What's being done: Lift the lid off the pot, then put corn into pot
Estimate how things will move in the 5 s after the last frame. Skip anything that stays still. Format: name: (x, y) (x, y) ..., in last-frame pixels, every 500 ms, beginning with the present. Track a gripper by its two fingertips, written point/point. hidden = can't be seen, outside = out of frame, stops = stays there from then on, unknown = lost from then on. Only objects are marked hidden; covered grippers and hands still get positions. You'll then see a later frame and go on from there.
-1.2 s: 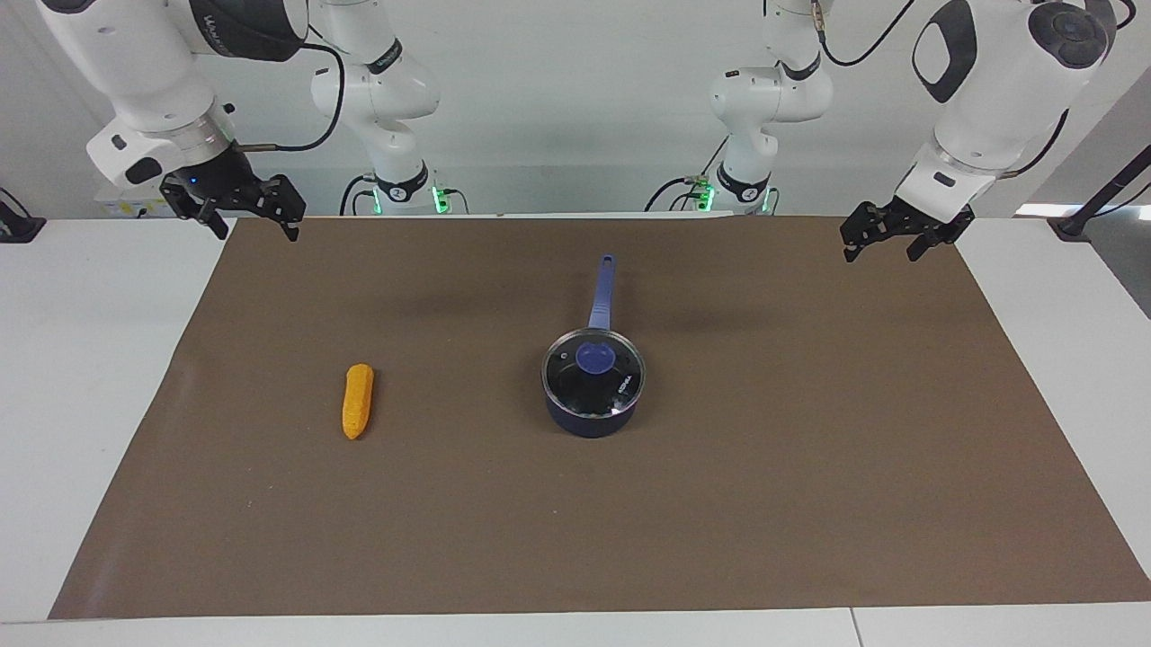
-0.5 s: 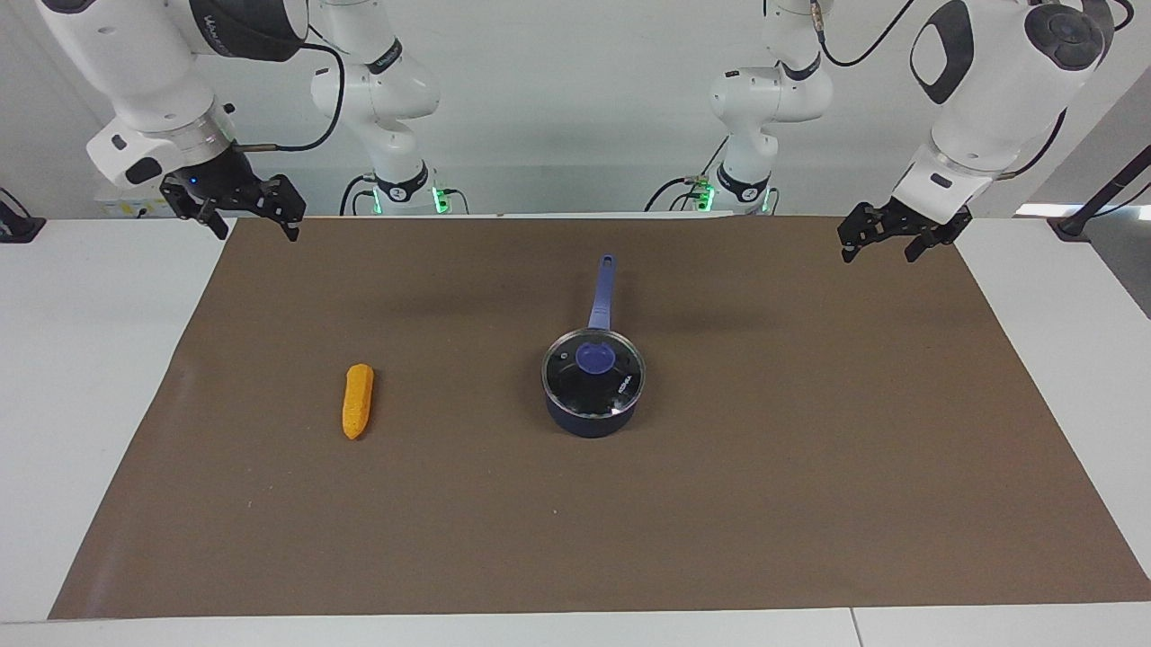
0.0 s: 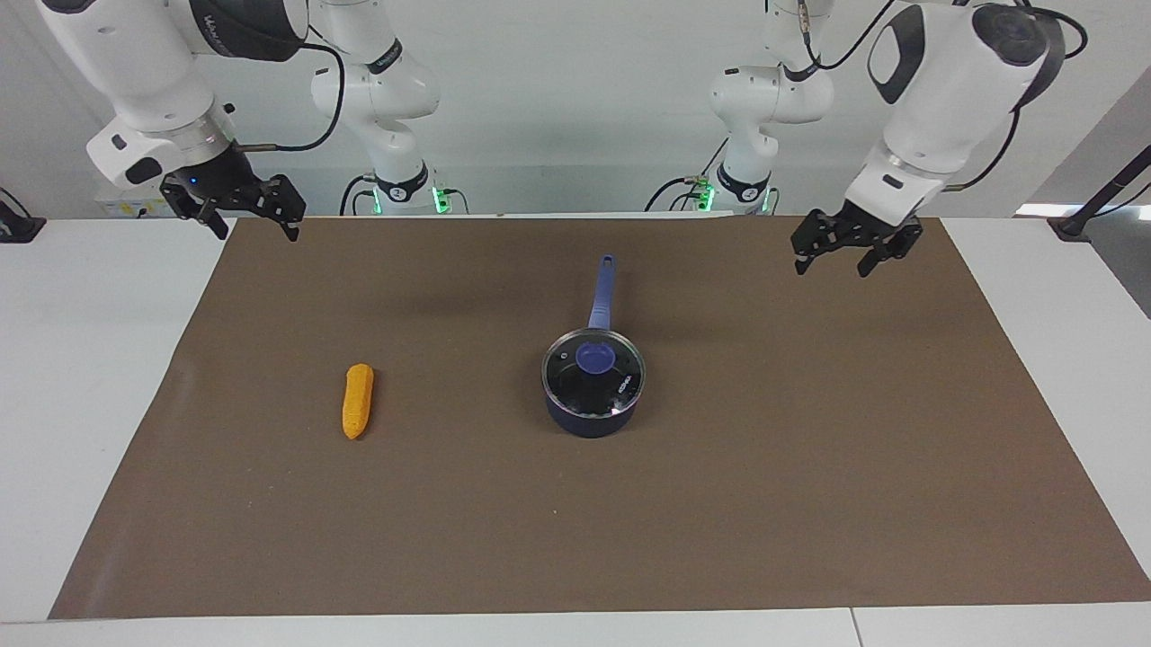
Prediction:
robot's left gripper: (807, 269)/(865, 271) (644, 325)/(702, 325) (577, 344)/(632, 347) (562, 346)/(616, 350) (563, 358)/(617, 361) (566, 363)/(620, 364) (567, 363)/(620, 365) (570, 365)/(621, 366) (575, 368)/(613, 369) (575, 368)/(613, 369) (579, 344)/(619, 345)
robot's right gripper: (226, 234)/(292, 236) (226, 234)/(292, 236) (226, 234)/(292, 236) (226, 234)/(292, 236) (229, 230)/(294, 231) (219, 230)/(285, 228) (210, 218)/(273, 219) (265, 274)/(332, 269) (332, 366)/(389, 359) (341, 377)/(393, 373) (335, 392)/(381, 389)

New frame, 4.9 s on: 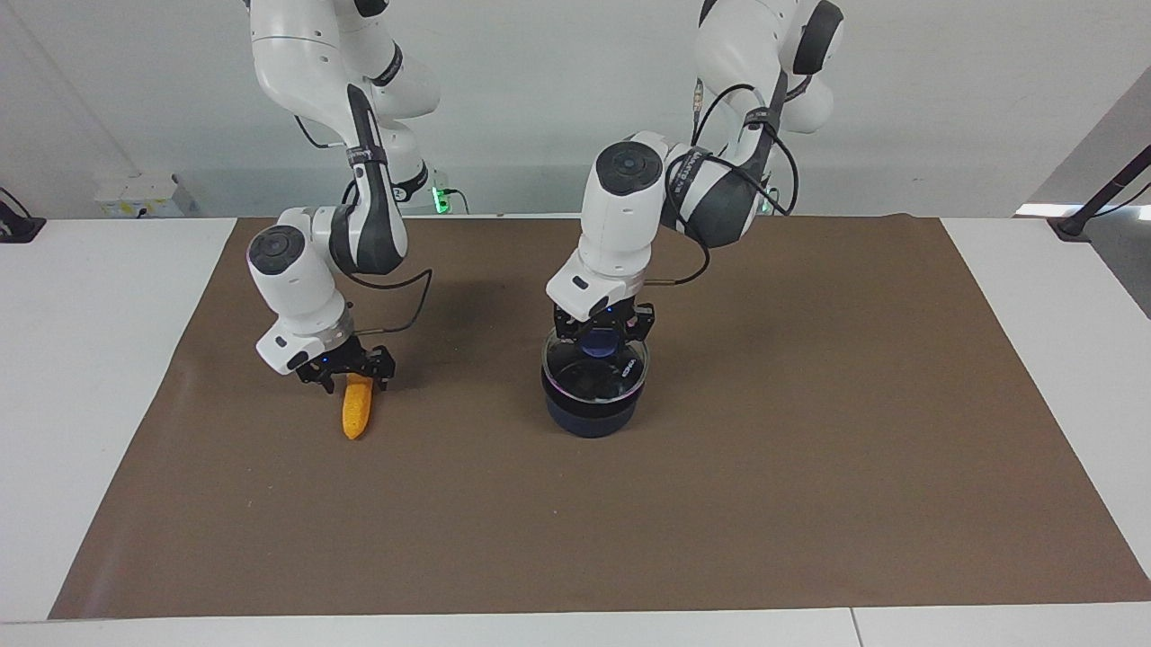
glass lid with blue knob: (595, 361) (685, 331) (847, 332) (886, 357) (870, 370) (861, 376) stops
yellow corn cob: (358, 401) (362, 394) (499, 361) (602, 375) (601, 387) stops
robot's left gripper: (577, 350)/(616, 351) (672, 320)/(714, 317) (861, 325)/(902, 324) (885, 357)/(920, 356) (867, 368)/(900, 367) (857, 372)/(892, 371) (866, 366)/(916, 367) (881, 322)/(936, 322) (859, 279)/(915, 277) (855, 260)/(914, 258) (856, 259)/(914, 256)
robot's right gripper: (333, 390)/(382, 387) (348, 381)/(370, 379) (510, 338)/(534, 337) (588, 372)/(609, 371) (585, 374)/(614, 373) (506, 348)/(565, 349) (321, 277)/(386, 279) (267, 244)/(332, 246) (261, 245)/(324, 248) (247, 244)/(310, 248) (228, 247)/(292, 249)

